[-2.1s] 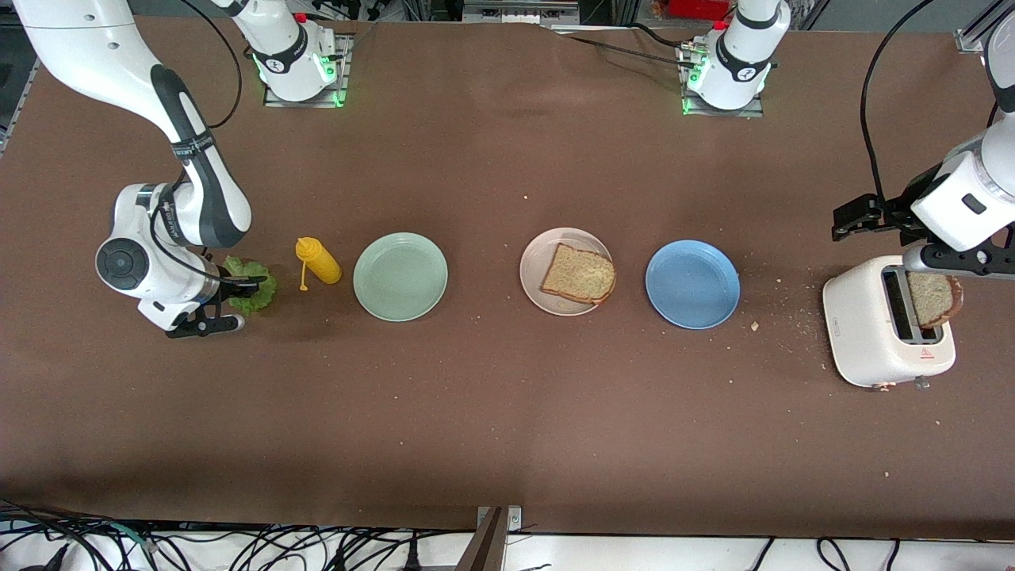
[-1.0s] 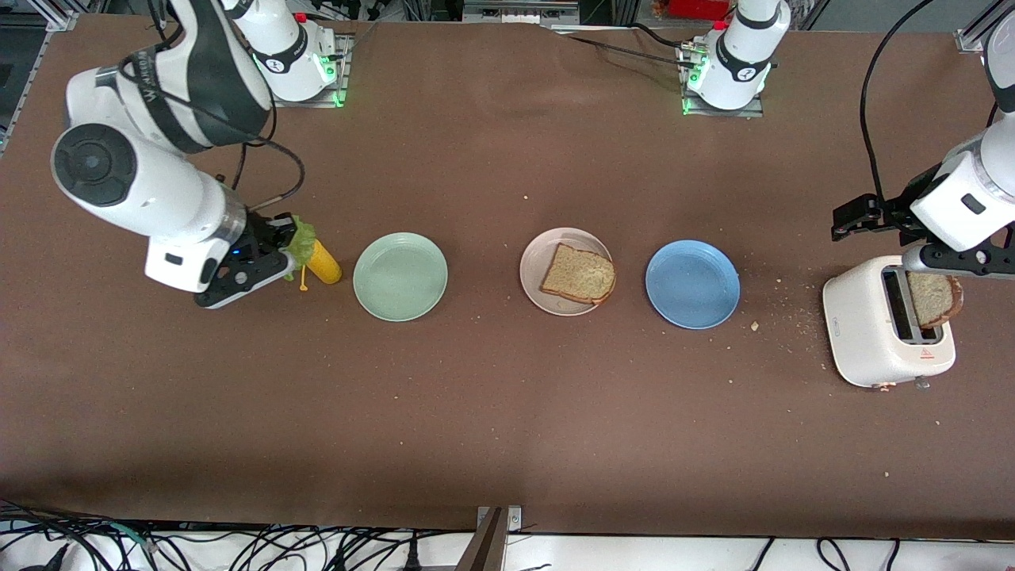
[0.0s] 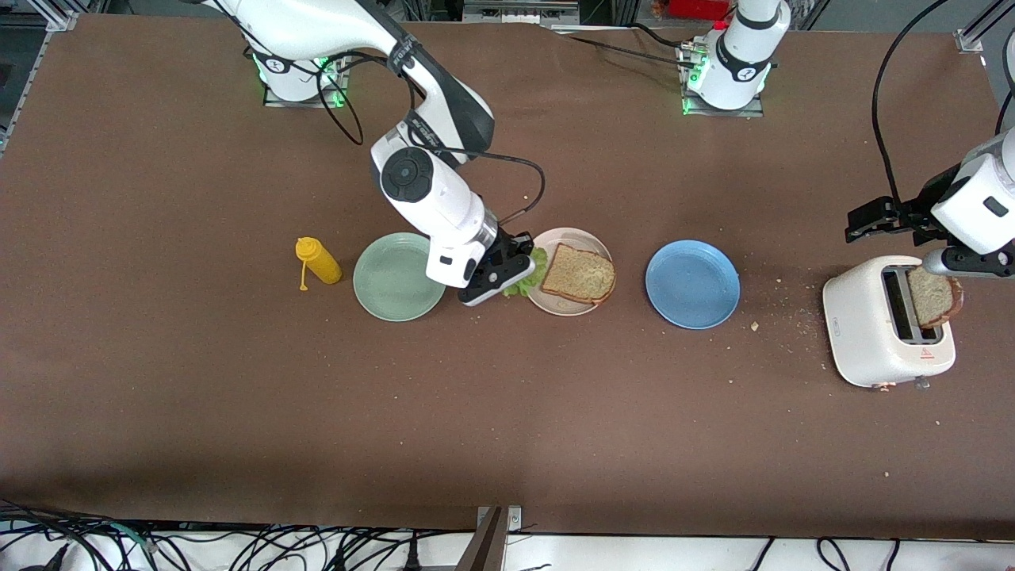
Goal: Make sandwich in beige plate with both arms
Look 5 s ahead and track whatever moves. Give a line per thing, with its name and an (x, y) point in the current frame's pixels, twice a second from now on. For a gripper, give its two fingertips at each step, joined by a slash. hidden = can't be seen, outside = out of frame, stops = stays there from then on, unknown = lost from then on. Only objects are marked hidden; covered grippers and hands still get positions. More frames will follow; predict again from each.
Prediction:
green lettuce leaf: (522, 270) (553, 273) (567, 274) stops
robot's left gripper: (849, 236)/(912, 239) (850, 236)/(912, 239) (850, 236)/(912, 239) (849, 236)/(912, 239) (849, 236)/(912, 239) (849, 235)/(911, 238) (849, 235)/(911, 238) (890, 242)/(950, 242) (922, 289)/(974, 289) (930, 301)/(977, 301) (939, 299)/(955, 300)
robot's right gripper: (515, 276)/(518, 274) (548, 278)/(551, 277) (562, 278)/(565, 277) (550, 282)/(581, 270) (512, 285)/(553, 271) (409, 277)/(452, 265) (304, 266)/(350, 254) (208, 270)/(257, 261) (139, 261)/(198, 255) (107, 253)/(171, 251) (106, 253)/(170, 252)

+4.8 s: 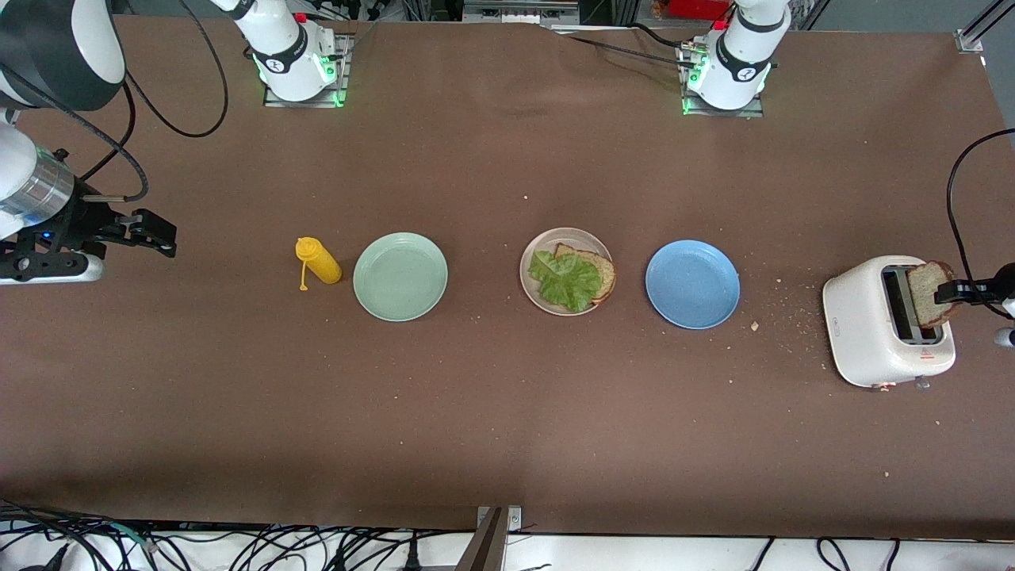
slice of brown bread: (932, 295) (932, 295) (937, 290) (956, 270) (896, 262) (774, 248) (659, 234) (596, 246) (575, 256) (572, 264) (575, 268)
robot's left gripper: (937, 298)/(971, 299) (942, 298)/(949, 299) (953, 292)/(958, 292) (988, 265)/(994, 266) (917, 262)/(922, 264) (793, 250)/(797, 252) (673, 241)/(676, 242) (610, 256)/(612, 257) (581, 264)/(583, 266) (587, 271)/(590, 275) (602, 277)/(613, 295)

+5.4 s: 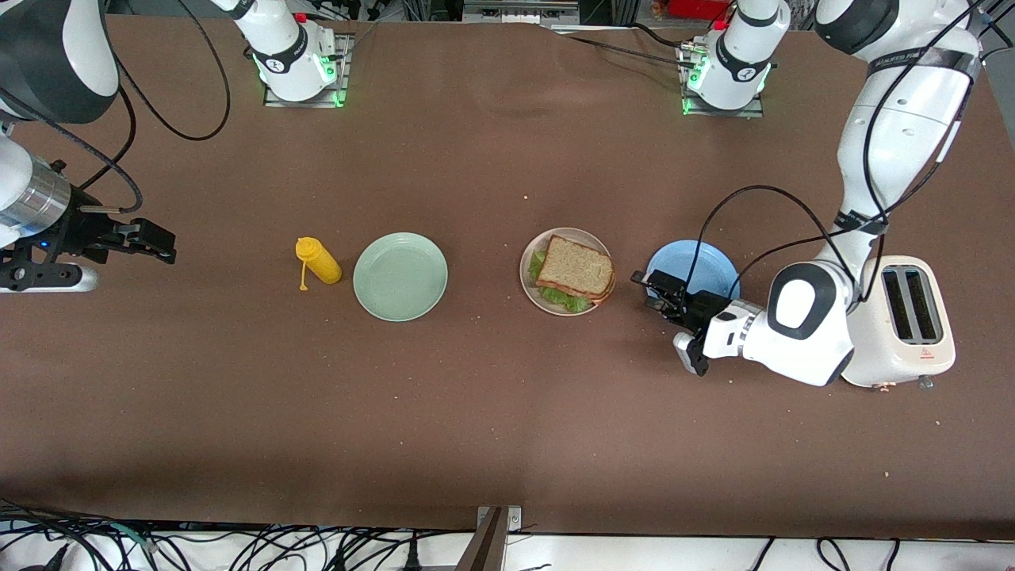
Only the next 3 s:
robot's left gripper: (633, 276)/(645, 299) (674, 254)/(694, 284) (729, 248)/(770, 276) (770, 226)/(827, 247) (816, 203)/(881, 217) (813, 183)/(877, 196) (813, 180)/(877, 192)

